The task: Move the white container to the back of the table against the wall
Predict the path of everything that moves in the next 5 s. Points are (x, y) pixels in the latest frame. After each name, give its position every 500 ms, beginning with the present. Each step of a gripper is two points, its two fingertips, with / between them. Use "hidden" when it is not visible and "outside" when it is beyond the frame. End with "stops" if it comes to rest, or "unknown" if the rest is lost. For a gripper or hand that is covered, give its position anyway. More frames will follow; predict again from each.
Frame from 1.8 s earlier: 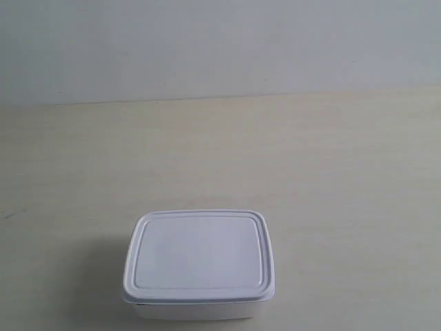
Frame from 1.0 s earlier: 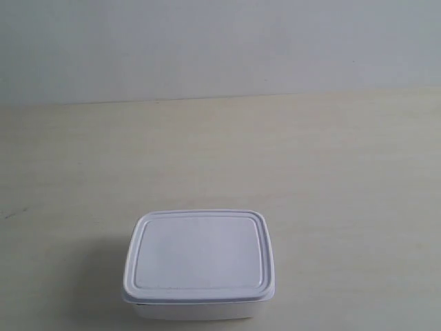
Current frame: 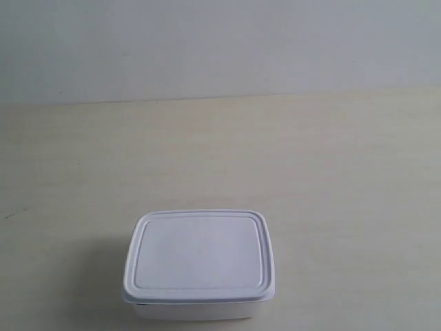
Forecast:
robot's left gripper: outside outside outside outside outside (98, 196)/(99, 196) (129, 298)/(130, 299) outside outside outside (154, 320)/(155, 320)
robot's right gripper: outside outside outside (407, 22)/(407, 22) (313, 48)/(313, 48) (222, 176)/(222, 176) (239, 307)/(239, 307) outside outside (256, 327)/(256, 326) (250, 320)/(251, 319)

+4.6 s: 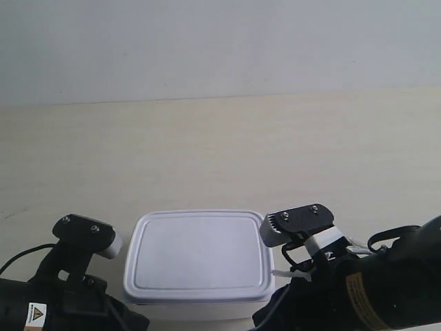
white lidded container: (199, 264) (202, 257) (204, 250) (206, 243) (206, 233) (207, 222) (209, 211) (212, 199) (215, 186) (215, 173) (218, 163)
robot's left gripper: outside (157, 317)/(157, 317) (161, 305)/(162, 305) (171, 291)/(172, 291) (171, 277)/(172, 277) (164, 258)/(165, 259) (170, 243)/(170, 243) (183, 235)/(183, 235) (187, 222)/(187, 222) (182, 199)/(183, 199) (194, 197)/(195, 197)
robot's right gripper: (254, 326)/(254, 325) (250, 318)/(251, 318) (249, 309)/(250, 308) (240, 296)/(241, 296) (234, 281)/(235, 280) (226, 269)/(226, 269) (220, 246)/(221, 246) (236, 240)/(237, 239) (230, 218)/(231, 218) (227, 199)/(227, 199) (236, 188)/(237, 187)

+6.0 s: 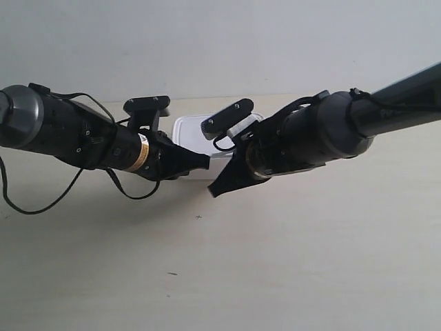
white lidded container: (219, 146) (221, 140) (221, 133) (223, 130) (222, 127) (218, 122) (217, 117) (216, 113) (215, 111) (215, 108) (215, 106)
robot's left gripper: (191, 171)/(192, 171) (193, 164)/(194, 164) (176, 158)/(176, 158) (197, 176)/(197, 176) (208, 164)/(209, 164) (204, 145)/(205, 145) (207, 141)/(208, 141) (197, 134)/(197, 134) (201, 136)/(201, 136) (202, 129)/(202, 129) (202, 126)/(202, 126)
robot's right gripper: (241, 169)/(242, 169) (249, 159)/(249, 159) (245, 147)/(245, 147) (246, 145)/(246, 145) (243, 145)/(243, 145) (241, 145)/(241, 145) (238, 133)/(239, 133) (242, 134)/(242, 134) (240, 135)/(240, 135) (238, 127)/(239, 127) (238, 120)/(239, 120)

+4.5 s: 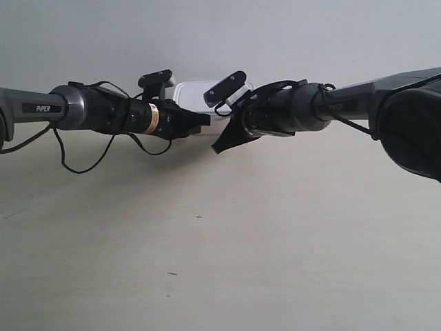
robot's left gripper: (202, 129)/(202, 129) (202, 126)/(202, 126) (201, 124)/(201, 124) (202, 122)/(202, 122) (198, 121)/(198, 121) (198, 120)/(199, 120) (200, 116)/(200, 116) (200, 114)/(200, 114) (200, 114)/(201, 115) (190, 119)/(190, 119) (169, 127)/(169, 127)
robot's right gripper: (238, 127)/(239, 127) (238, 120)/(239, 120) (238, 119)/(238, 118) (238, 113)/(238, 112) (237, 114)/(237, 114) (238, 114)/(239, 114) (240, 115)/(240, 114) (240, 115)/(240, 114) (241, 115)/(241, 115) (242, 115)/(242, 115) (253, 120)/(254, 120)

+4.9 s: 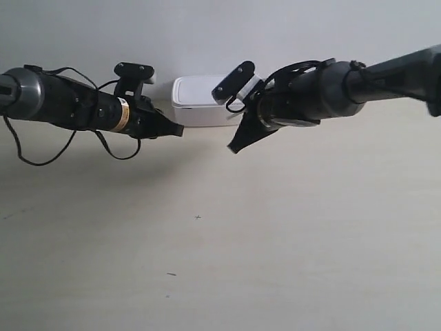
robot's left gripper: (174, 130)/(174, 130) (175, 113)/(176, 113) (166, 106)/(166, 106) (90, 144)/(90, 144) (34, 203)/(34, 203) (30, 237)/(30, 238) (13, 231)/(13, 231) (7, 220)/(7, 220) outside outside outside
robot's right gripper: (251, 123)/(252, 122) (274, 98)/(274, 98) (326, 63)/(326, 63) (410, 110)/(411, 110) outside outside outside outside outside outside outside

